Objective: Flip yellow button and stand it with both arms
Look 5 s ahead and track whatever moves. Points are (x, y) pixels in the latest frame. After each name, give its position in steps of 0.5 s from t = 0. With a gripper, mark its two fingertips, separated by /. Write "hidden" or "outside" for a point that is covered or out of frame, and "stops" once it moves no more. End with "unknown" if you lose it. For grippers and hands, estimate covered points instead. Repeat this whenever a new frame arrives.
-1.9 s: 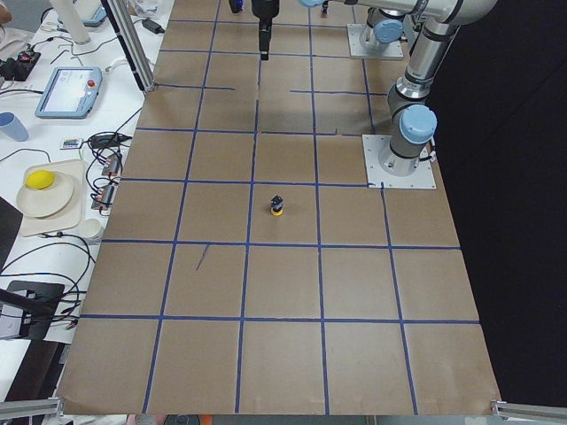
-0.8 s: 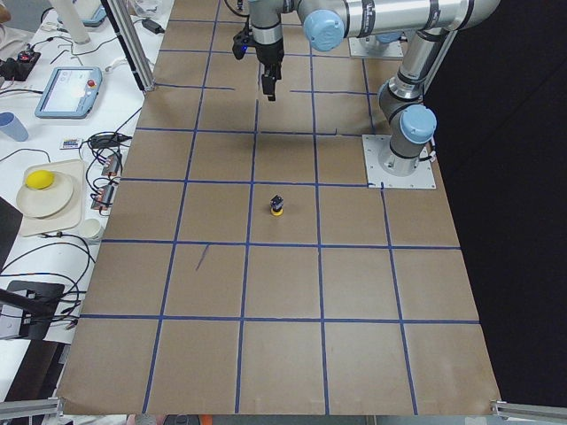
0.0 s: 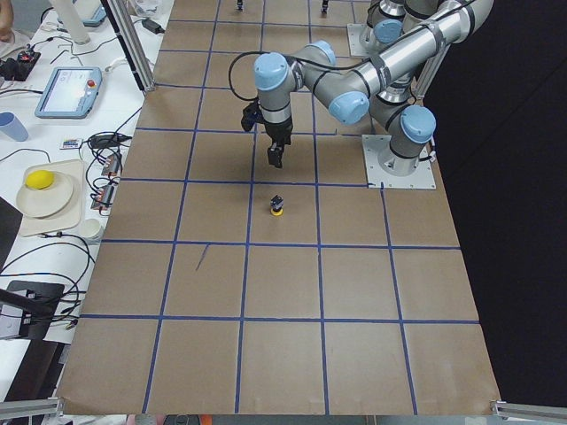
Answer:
yellow push button with black body: (276, 205) (276, 205) (276, 205) (276, 205) (276, 205) (276, 205) (274, 197) (270, 170) (265, 126) hidden hidden
robot gripper: (278, 167)/(273, 162) (278, 185)/(269, 182) (278, 202)/(265, 203) (279, 205)/(267, 207) (279, 204)/(270, 207) (280, 204)/(273, 206) (277, 195)/(271, 198) (272, 169)/(267, 172) (266, 114)/(262, 116) (268, 69)/(265, 67) outside

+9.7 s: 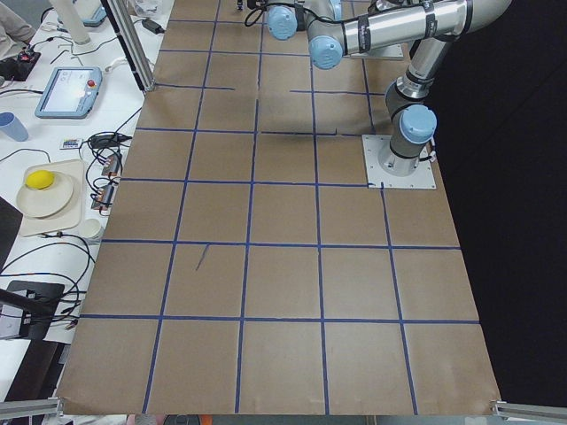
robot gripper: outside outside (264, 61)/(264, 53) (259, 77)/(259, 69) (266, 77)/(266, 69) (272, 77)/(272, 69) (271, 75)/(270, 67) (270, 74)/(269, 66) (269, 72)/(268, 64) stops

